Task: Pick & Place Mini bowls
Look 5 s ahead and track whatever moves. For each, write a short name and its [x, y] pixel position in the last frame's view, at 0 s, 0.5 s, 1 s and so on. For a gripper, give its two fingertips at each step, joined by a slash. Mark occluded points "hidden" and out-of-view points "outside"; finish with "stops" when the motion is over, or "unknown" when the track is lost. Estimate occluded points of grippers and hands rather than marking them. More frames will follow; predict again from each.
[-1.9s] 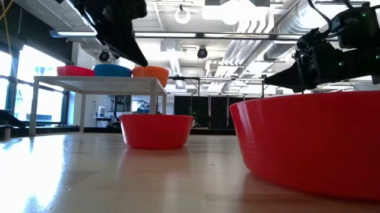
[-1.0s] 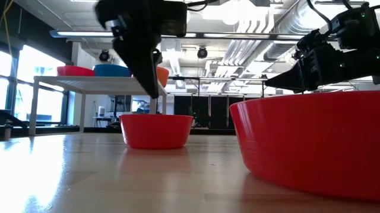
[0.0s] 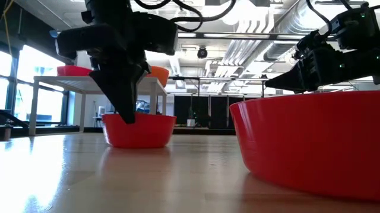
red mini bowl: [139, 130] [150, 48] [127, 46] [104, 44] [88, 47] [76, 53] [70, 59] [72, 64] [74, 69] [75, 72] [75, 72]
robot's left gripper: [133, 124]/[133, 124] [154, 33]/[154, 33] [129, 17]/[129, 17] [115, 32]/[115, 32] [104, 40]/[104, 40] [78, 46]/[78, 46] [89, 57]/[89, 57] [88, 59]/[88, 59] [89, 59]/[91, 59] [93, 44]/[94, 43] [123, 49]/[123, 49]
robot's right gripper: [265, 85]/[265, 85] [265, 85]/[265, 85] [266, 86]/[266, 86] [266, 87]/[266, 87] [266, 89]/[266, 89] [268, 94]/[268, 94] [266, 90]/[266, 90] stops

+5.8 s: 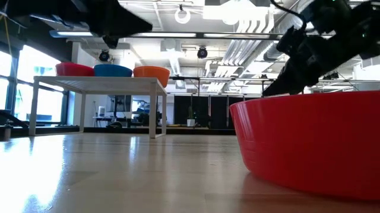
red mini bowl: [330, 143] [330, 143] [330, 143] [330, 143] [289, 126] [202, 105] [159, 113] [155, 121] [150, 129] stops
robot's left gripper: [152, 26]/[152, 26] [157, 23]/[157, 23] [158, 32]/[158, 32] [158, 32]/[158, 32] [158, 32]/[158, 32] [158, 32]/[158, 32] [158, 36]/[158, 36] [157, 37]/[157, 37] [156, 53]/[156, 53] [147, 83]/[147, 83] [152, 94]/[150, 92]
robot's right gripper: [263, 95]/[263, 95] [286, 67]/[286, 69] [332, 64]/[321, 85] [304, 108]/[300, 116] [299, 137]/[298, 138] [205, 117]/[206, 117] [170, 124]/[170, 124] [165, 119]/[170, 122] [200, 76]/[200, 76] [229, 81]/[229, 81] [233, 86]/[233, 86]

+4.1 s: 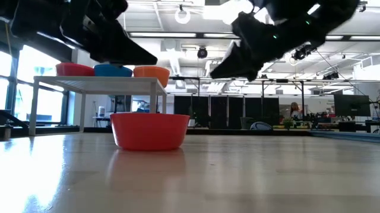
red mini bowl: [150, 131] [150, 131] [150, 131] [150, 131] [145, 131] [145, 130] [142, 65] [130, 29] [100, 36] [83, 52] [76, 61]
robot's left gripper: [156, 59]/[156, 59] [144, 88]/[143, 88] [154, 92]/[151, 89] [148, 107]/[144, 105] [142, 126]/[137, 127] [137, 128]/[136, 129] [145, 58]/[145, 58] [143, 16]/[143, 16] [114, 31]/[114, 31] [96, 49]/[96, 49] [89, 58]/[89, 58]
robot's right gripper: [209, 75]/[209, 76] [232, 84]/[232, 84] [233, 86]/[233, 86] [234, 87]/[234, 87] stops

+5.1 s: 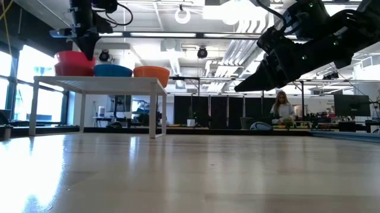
robot's left gripper: [90, 59]/[90, 59] [89, 60]/[90, 60] [85, 60]/[88, 60] [83, 58]/[85, 58] [103, 36]/[103, 36] [142, 41]/[142, 41] [159, 22]/[159, 22] [161, 29]/[161, 29] stops
robot's right gripper: [235, 90]/[235, 90] [235, 90]/[235, 90] [235, 90]/[235, 90] [235, 90]/[235, 90] [235, 90]/[235, 90] [235, 90]/[235, 90] [262, 98]/[262, 98] [378, 85]/[365, 93] outside outside [301, 99]/[301, 99]

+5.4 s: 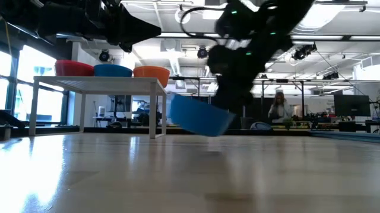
blue mini bowl: [200, 115] [186, 121] [171, 127] [163, 131] [163, 131] [161, 128] [155, 114] [153, 66] [152, 17] [127, 40] [115, 57]
robot's left gripper: [161, 29]/[161, 29] [161, 30]/[161, 30] [161, 31]/[161, 31] [165, 46]/[165, 46] [155, 93]/[154, 92] [156, 113]/[154, 112] [143, 140]/[142, 141] [173, 46]/[172, 46] [155, 17]/[155, 17] [136, 37]/[136, 37] [121, 59]/[121, 59]
robot's right gripper: [214, 116]/[214, 116] [175, 124]/[175, 124] [186, 86]/[187, 88] [233, 86]/[233, 86] [245, 90]/[245, 90] [246, 89]/[246, 89] [246, 89]/[246, 89] [246, 90]/[246, 90] [246, 89]/[246, 89] [246, 90]/[246, 90] [248, 95]/[248, 95]

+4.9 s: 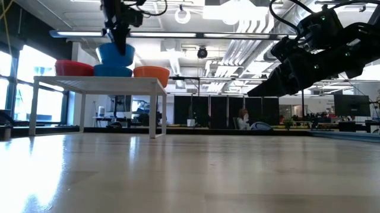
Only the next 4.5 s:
blue mini bowl: [115, 55] [113, 67] [112, 66] [112, 69] stops
robot's left gripper: [124, 55]/[124, 55] [121, 68]/[121, 67] [117, 66]/[118, 65] [119, 57]/[120, 56] [138, 32]/[138, 32] [121, 59]/[121, 59] [46, 43]/[43, 40] outside outside outside

